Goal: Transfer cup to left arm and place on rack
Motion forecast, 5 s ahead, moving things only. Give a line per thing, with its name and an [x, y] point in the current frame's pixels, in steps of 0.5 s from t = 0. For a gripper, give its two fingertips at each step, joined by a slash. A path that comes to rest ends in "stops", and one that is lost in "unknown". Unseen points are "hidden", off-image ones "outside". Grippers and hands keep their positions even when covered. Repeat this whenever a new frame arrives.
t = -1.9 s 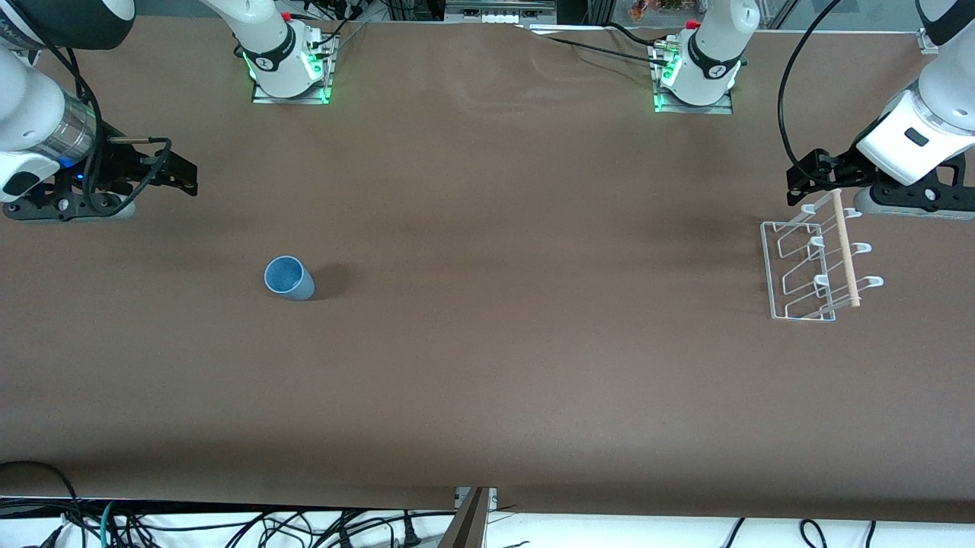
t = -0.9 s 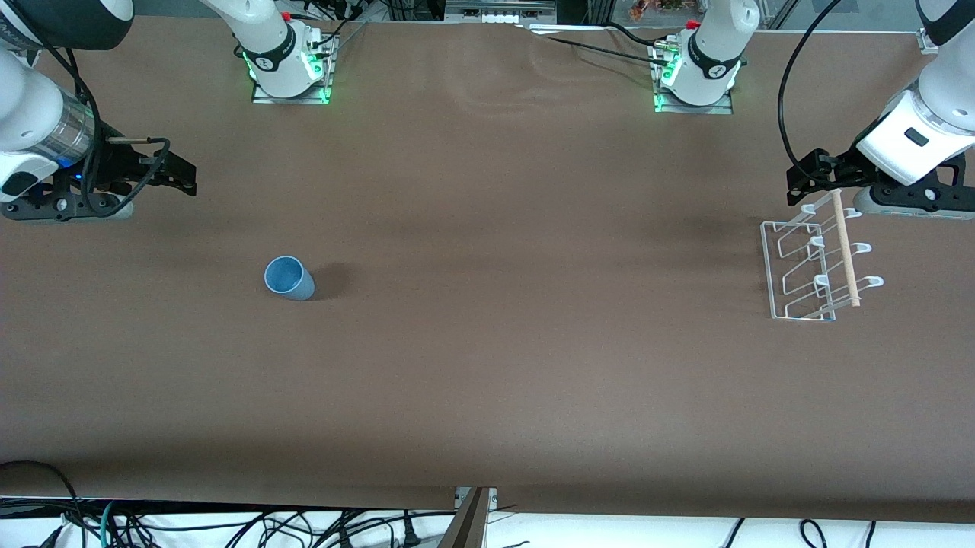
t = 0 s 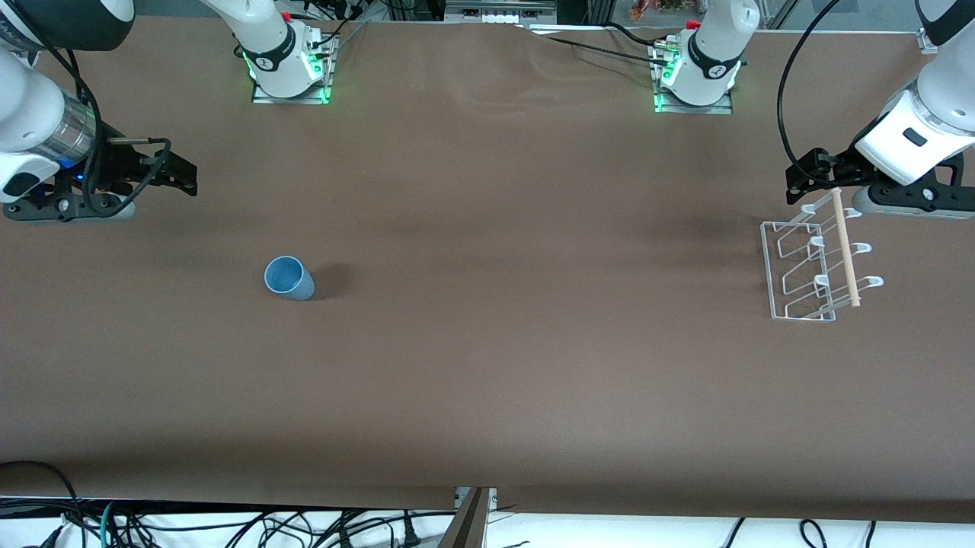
blue plastic cup: [289, 279] [289, 279] [289, 279] [289, 279] [290, 279] [311, 285] [364, 300] [431, 300] [513, 277] [552, 273] [573, 257]
robot's left gripper: [789, 199]/[850, 204] [789, 198]/[849, 203] [789, 198]/[849, 203] [788, 198]/[849, 203] [788, 198]/[848, 203] [787, 198]/[848, 203] [780, 195]/[840, 201] [737, 190]/[790, 204] [685, 195]/[716, 231] [654, 212]/[666, 263] [622, 228]/[628, 284]
robot's right gripper: [134, 193]/[193, 191] [182, 234]/[233, 230] [222, 282]/[267, 275] [241, 288]/[283, 280] [259, 283]/[282, 278] [277, 282]/[279, 281] [326, 303]/[328, 303] [422, 289]/[424, 290] [508, 260]/[510, 262] [548, 260]/[549, 262] [577, 239]/[577, 241]

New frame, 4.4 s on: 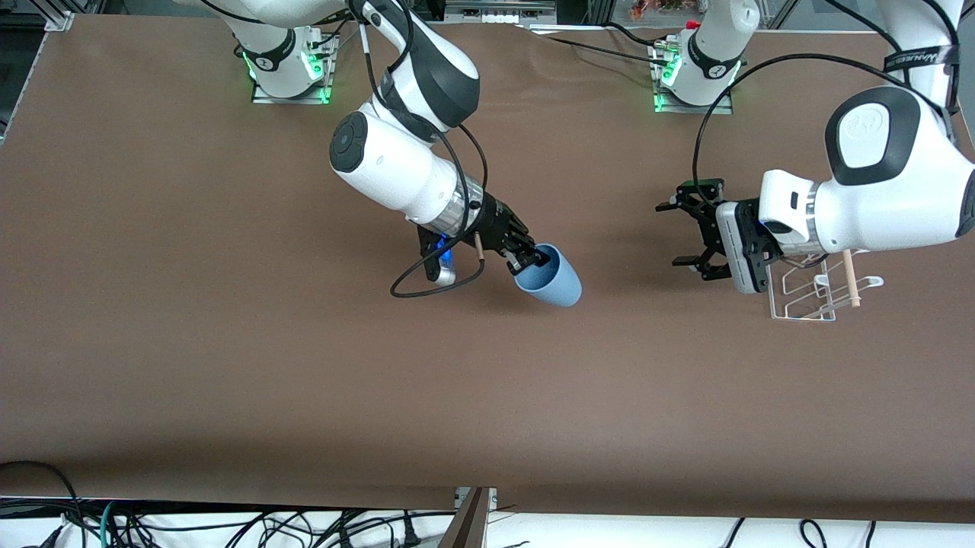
blue plastic cup: [548, 276] [569, 260] [587, 246] [588, 245] [591, 245] [638, 236] hidden [814, 204] [837, 224] [848, 244] [846, 256]
robot's left gripper: [659, 209]/[674, 258] [629, 225]/[635, 280] [594, 220]/[596, 275] [588, 227]/[587, 273] [590, 232]/[590, 276] [635, 216]/[634, 260] [704, 208]/[714, 249] [761, 190]/[782, 227] [829, 212]/[852, 249] [835, 238]/[850, 275] [838, 242]/[853, 277]
robot's right gripper: [544, 259]/[545, 262] [569, 247]/[570, 249] [586, 228]/[587, 230] [588, 226]/[589, 229] [577, 235]/[578, 243] [476, 240]/[482, 286] [323, 261]/[329, 314] [245, 248]/[264, 295] [172, 213]/[204, 244] [147, 188]/[199, 198] [117, 178]/[173, 177]

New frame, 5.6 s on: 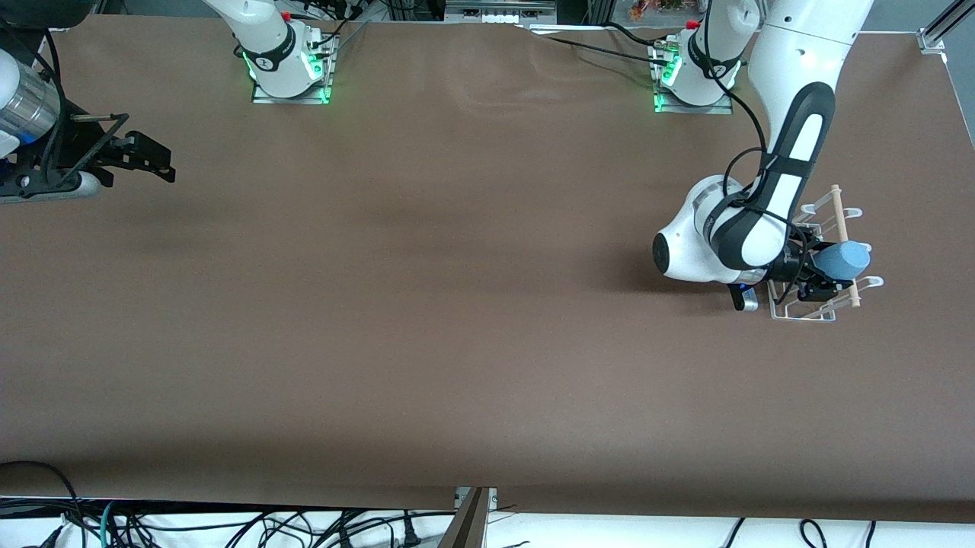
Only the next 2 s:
blue plastic cup: [841, 260] [808, 279] [798, 285] stops
robot's left gripper: [834, 249]/[848, 282] [831, 247]/[849, 287] [834, 235]/[874, 268] [787, 232]/[842, 252] [775, 227]/[833, 247]
robot's right gripper: [115, 182]/[171, 178] [112, 191]/[169, 186] [109, 203]/[167, 198] stops

